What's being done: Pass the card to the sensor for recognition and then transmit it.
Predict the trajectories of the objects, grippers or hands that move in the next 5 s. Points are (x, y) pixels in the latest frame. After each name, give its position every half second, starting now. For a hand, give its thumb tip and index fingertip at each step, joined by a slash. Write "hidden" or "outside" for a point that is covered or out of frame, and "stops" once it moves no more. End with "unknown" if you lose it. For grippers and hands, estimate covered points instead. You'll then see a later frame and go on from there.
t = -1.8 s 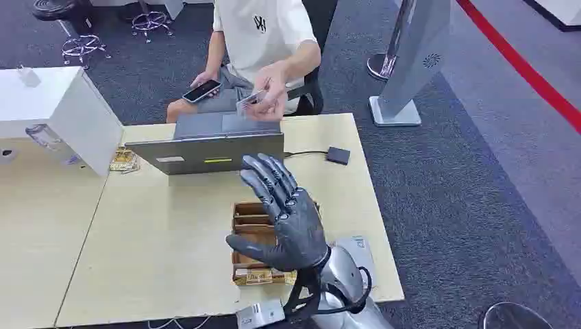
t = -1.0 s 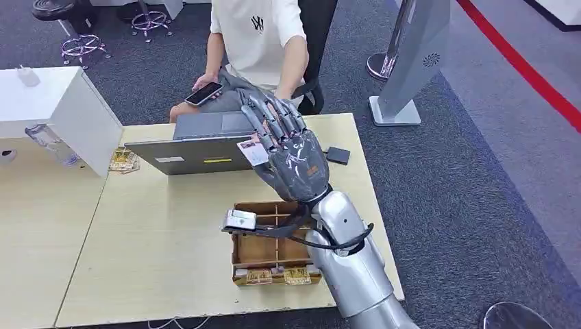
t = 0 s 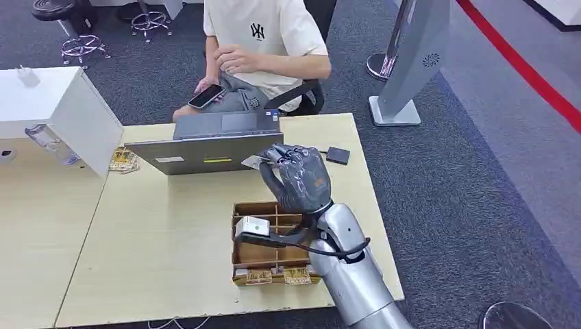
white ID card: (261, 163) (274, 197) (314, 212) (355, 210) (363, 214) (368, 229) (372, 233) (366, 233) (367, 234) (365, 244) (360, 249)
black smartphone: (206, 96) (210, 95) (213, 92) (217, 91) (221, 96) (221, 95) (214, 89) (209, 83) (206, 78) stops
robot hand: (262, 164)/(263, 154) (281, 195)/(288, 182) (323, 209)/(332, 197) (362, 208)/(372, 197) (369, 211)/(377, 201) (375, 227)/(378, 216) (380, 230)/(380, 218) (372, 231)/(371, 216) (370, 232)/(371, 215) (364, 237)/(368, 224) (360, 241)/(362, 227)
human hand on the left: (195, 91)/(207, 100) (199, 89)/(210, 99) (203, 87)/(214, 96) (211, 87)/(215, 95) (220, 91)/(214, 97) (220, 91)/(212, 97) (212, 86)/(208, 92) (206, 79)/(206, 87) (202, 73)/(207, 83) stops
human hand on the right: (218, 54)/(216, 59) (224, 64)/(223, 71) (227, 67)/(227, 75) (227, 67)/(227, 75) (227, 70)/(227, 78) (227, 70)/(227, 78) (226, 67)/(226, 75) (227, 64)/(227, 73) stops

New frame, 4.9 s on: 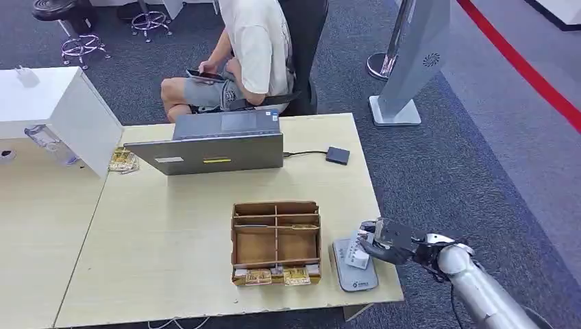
white ID card: (360, 249) (360, 250) (356, 246) (347, 236) (343, 198) (299, 167) (247, 150) (224, 128) hidden hidden (237, 59)
black smartphone: (205, 76) (211, 86) (217, 93) (224, 97) (220, 95) (216, 93) (216, 94) (218, 93) (221, 93) (225, 95) (225, 96)
robot hand: (360, 241)/(362, 226) (361, 242)/(362, 228) (358, 239)/(360, 225) (352, 231)/(354, 217) (352, 197)/(359, 185) (308, 169)/(313, 158) (242, 159)/(239, 147) (226, 141)/(220, 124) (241, 155)/(236, 115) (259, 180)/(262, 124) (280, 202)/(283, 166)
human hand on the left: (201, 71)/(205, 81) (207, 82)/(208, 90) (212, 90)/(212, 96) (214, 93)/(219, 100) (209, 91)/(217, 98) (208, 88)/(214, 96) (212, 90)/(217, 97) (211, 91)/(218, 96) stops
human hand on the right: (228, 62)/(226, 69) (226, 66)/(226, 74) (226, 69)/(227, 77) (229, 71)/(228, 79) (227, 68)/(228, 76) (215, 71)/(214, 81) (207, 104)/(212, 119) (218, 111)/(225, 123) (225, 82)/(226, 91) (228, 61)/(223, 68) (229, 57)/(221, 64)

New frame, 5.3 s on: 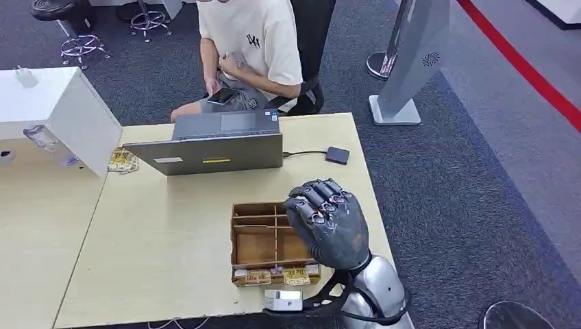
yellow printed card: hidden hidden hidden hidden hidden (304, 226) (304, 227) (305, 227) (309, 220) (321, 201) (332, 182)
robot hand: (291, 219)/(287, 203) (288, 226)/(287, 213) (279, 235)/(276, 213) (281, 241)/(277, 216) (284, 241)/(283, 216) (294, 237)/(295, 217) (300, 236)/(302, 218) (305, 236)/(307, 219) (313, 229)/(315, 213) (326, 209)/(328, 198) (340, 191)/(343, 183)

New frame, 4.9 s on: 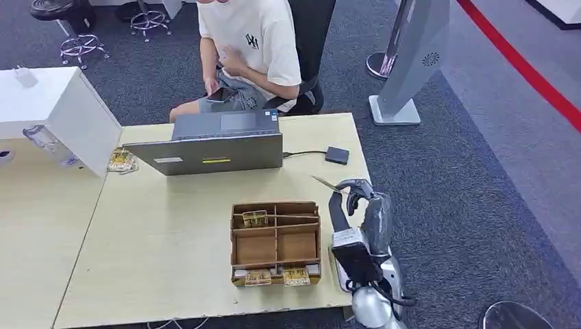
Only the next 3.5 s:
white ID card: (223, 56) (223, 55) (223, 55) (214, 50) (245, 92) (241, 91) (215, 68) (205, 62)
yellow printed card: (330, 185) (329, 170) (267, 154) (236, 130) (239, 118) (233, 111) (200, 67) (202, 54)
robot hand: (336, 194)/(339, 185) (340, 179)/(342, 171) (281, 168)/(280, 156) (244, 141)/(239, 125) (247, 127)/(241, 111) (247, 135)/(243, 108) (233, 156)/(241, 92) (241, 158)/(273, 87)
human hand on the right: (227, 50)/(219, 59) (226, 48)/(217, 60) (226, 43)/(218, 58) (211, 50)/(204, 54) (231, 98)/(235, 107) (227, 96)/(233, 107) (207, 70)/(203, 75) (205, 55)/(195, 61)

